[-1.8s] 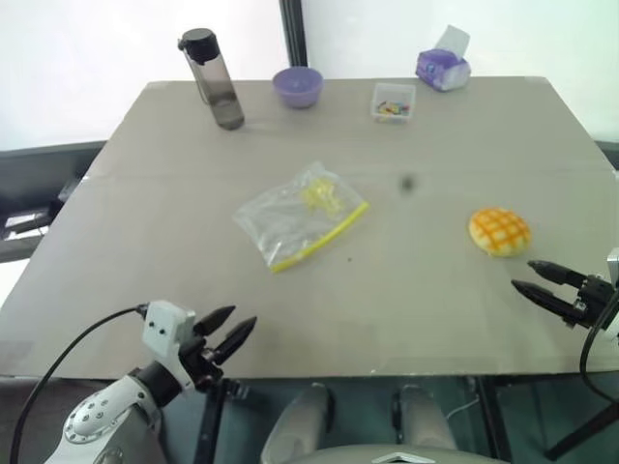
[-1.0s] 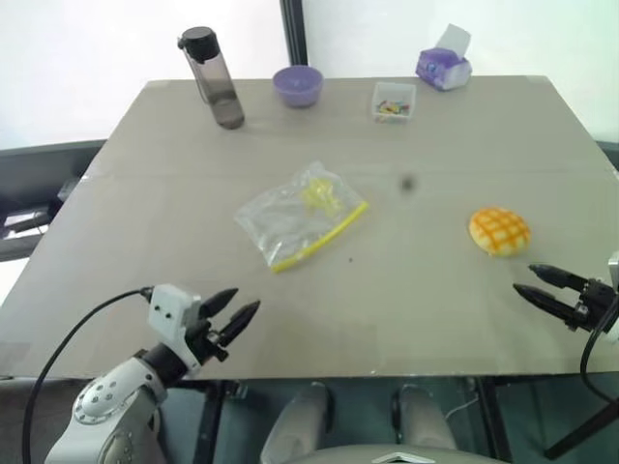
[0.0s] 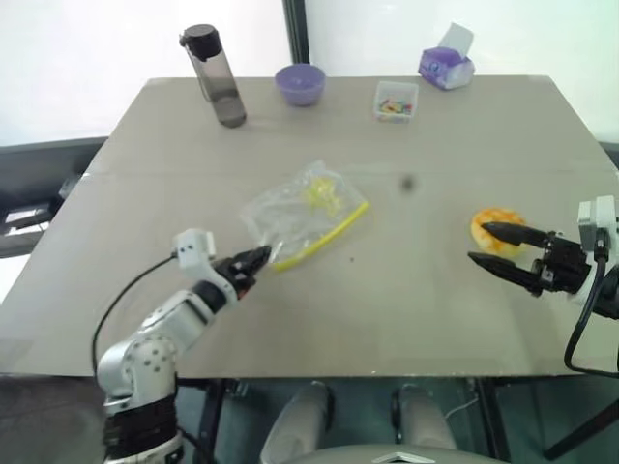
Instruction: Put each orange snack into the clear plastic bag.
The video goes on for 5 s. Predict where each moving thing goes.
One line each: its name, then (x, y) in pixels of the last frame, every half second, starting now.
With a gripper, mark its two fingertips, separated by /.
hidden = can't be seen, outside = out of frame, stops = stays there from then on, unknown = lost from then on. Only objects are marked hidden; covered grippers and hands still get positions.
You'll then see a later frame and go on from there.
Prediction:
clear plastic bag with yellow zipper: (304, 215) (319, 204) (326, 200) (328, 199) (329, 199) (334, 199) (343, 200) (349, 202) (357, 203) (368, 194) (374, 175)
left gripper: (267, 246)/(271, 250) (282, 237)/(286, 255) (284, 215)/(287, 217) (269, 213)/(282, 211) (268, 213)/(289, 205) (276, 209)/(299, 199) (294, 202)/(308, 200) (298, 191)/(310, 198) (302, 188)/(317, 197) (303, 169)/(315, 174) (316, 156)/(331, 167)
right gripper: (482, 225)/(468, 253) (479, 227)/(465, 255) (475, 229)/(460, 258) (475, 228)/(461, 256) (476, 228)/(461, 255) (476, 228)/(461, 255) (473, 224)/(458, 251) (440, 217)/(427, 245) (402, 211)/(399, 235) (403, 193)/(405, 206) (414, 165)/(415, 172)

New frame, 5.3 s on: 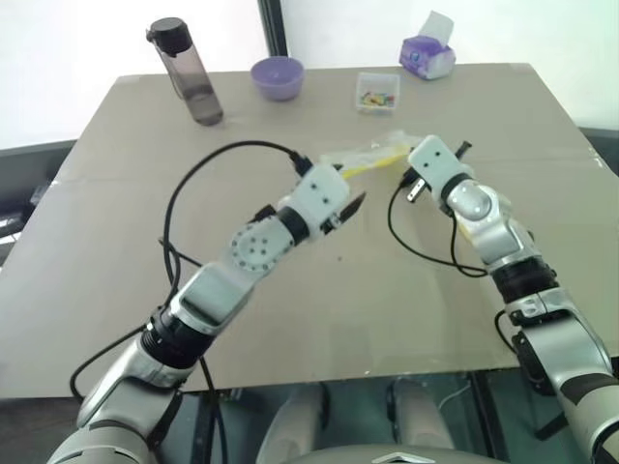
clear plastic bag with yellow zipper: (371, 158) (366, 161) (362, 162) (362, 161) (367, 158) (371, 161) (374, 172) (368, 178) (358, 181) (358, 174) (359, 169)
left gripper: (341, 165)/(366, 192) (342, 169)/(359, 196) (342, 163)/(354, 189) (340, 163)/(349, 182) (337, 170)/(342, 178) (340, 178)/(344, 181) (352, 189)/(355, 193) (352, 191)/(355, 195) (341, 187)/(344, 190) stops
right gripper: (412, 150)/(411, 156) (402, 152)/(401, 157) (394, 152)/(393, 158) (395, 151)/(392, 159) (407, 147)/(397, 159) (398, 158)/(392, 164) (395, 168)/(389, 174) (390, 170)/(379, 191) (387, 166)/(368, 208) (440, 194)/(425, 213) (484, 216)/(473, 217)

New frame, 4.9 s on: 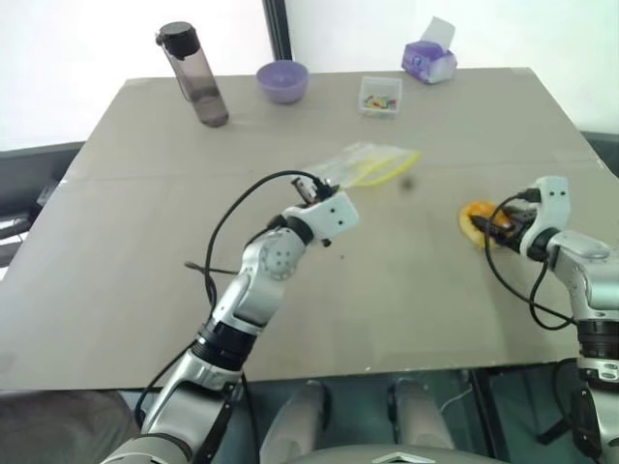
clear plastic bag with yellow zipper: (359, 169) (362, 171) (373, 179) (384, 190) (380, 194) (376, 194) (375, 194) (373, 195) (374, 195) (397, 154) (377, 184)
round orange bun: (487, 225) (458, 215) (412, 198) (398, 194) (394, 194) (390, 201) (388, 200) (383, 199) (386, 199) (413, 160) (394, 196)
left gripper: (338, 186)/(340, 189) (343, 188)/(346, 192) (359, 201)/(361, 205) (378, 218)/(380, 223) (380, 214)/(382, 218) (364, 195)/(366, 199) (364, 195)/(366, 199) (361, 200)/(363, 204) (362, 199)/(364, 203) (350, 150)/(353, 154) (350, 167)/(353, 171)
right gripper: (483, 217)/(470, 217) (461, 203)/(453, 207) (418, 183)/(409, 189) (403, 180)/(396, 188) (404, 182)/(391, 194) (434, 195)/(415, 215) (445, 188)/(425, 212) (430, 181)/(411, 204) (425, 190)/(418, 195) (451, 136)/(444, 144) (457, 133)/(444, 166)

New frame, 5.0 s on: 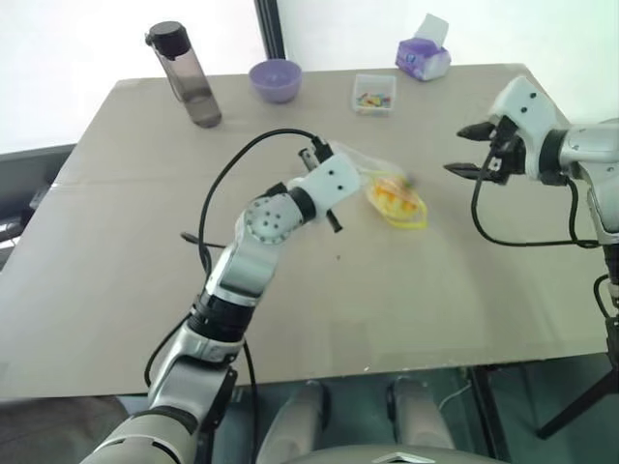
clear plastic bag with yellow zipper: (377, 184) (375, 181) (373, 179) (374, 178) (374, 178) (375, 178) (377, 179) (381, 177) (389, 167) (400, 142) (401, 138)
round orange bun: (394, 196) (393, 197) (392, 197) (392, 199) (392, 199) (392, 198) (396, 193) (401, 183) (412, 168) (428, 137) (430, 131)
left gripper: (350, 167)/(353, 171) (352, 166)/(354, 170) (353, 164)/(356, 168) (358, 166)/(361, 170) (358, 166)/(361, 170) (357, 166)/(360, 170) (353, 165)/(356, 169) (345, 158)/(348, 162) (344, 147)/(347, 151) (350, 126)/(353, 130) (349, 126)/(352, 130)
right gripper: (457, 133)/(444, 166) (416, 141)/(405, 173) (376, 149)/(367, 180) (371, 157)/(369, 179) (369, 164)/(368, 170) (372, 165)/(371, 171) (387, 168)/(386, 174) (421, 167)/(420, 174) (448, 147)/(446, 154) (468, 104)/(465, 111) (469, 93)/(465, 100)

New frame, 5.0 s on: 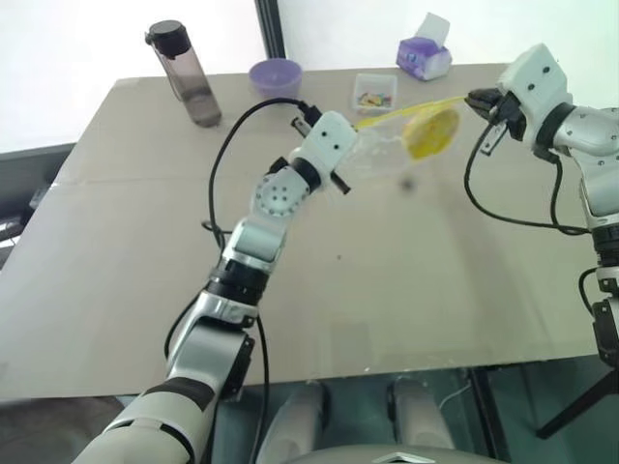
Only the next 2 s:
clear plastic bag with yellow zipper: (401, 138) (399, 145) (399, 141) (387, 188) (384, 207)
round orange bun: (430, 131) (399, 158) (401, 152) (392, 184) (389, 197)
left gripper: (349, 126)/(352, 130) (345, 118)/(348, 122) (347, 119)/(350, 123) (315, 192)/(332, 206) (281, 238)/(305, 254)
right gripper: (469, 93)/(465, 100) (461, 111)/(458, 118) (462, 98)/(458, 104) (471, 190)/(461, 210) (484, 223)/(467, 246)

